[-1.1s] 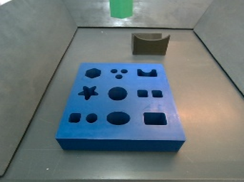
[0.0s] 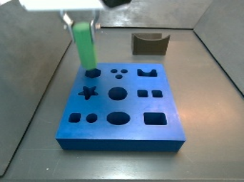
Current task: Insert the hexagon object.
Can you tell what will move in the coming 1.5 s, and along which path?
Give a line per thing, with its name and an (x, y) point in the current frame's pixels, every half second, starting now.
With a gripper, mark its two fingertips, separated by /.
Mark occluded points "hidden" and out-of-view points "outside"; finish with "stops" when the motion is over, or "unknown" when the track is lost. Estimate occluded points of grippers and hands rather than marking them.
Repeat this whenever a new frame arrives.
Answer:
green hexagonal peg: (85, 46) (89, 54) (90, 56) (88, 64)
robot gripper: (74, 42)/(94, 43) (78, 50)/(97, 51) (80, 52)/(99, 52) (79, 60)/(97, 60)

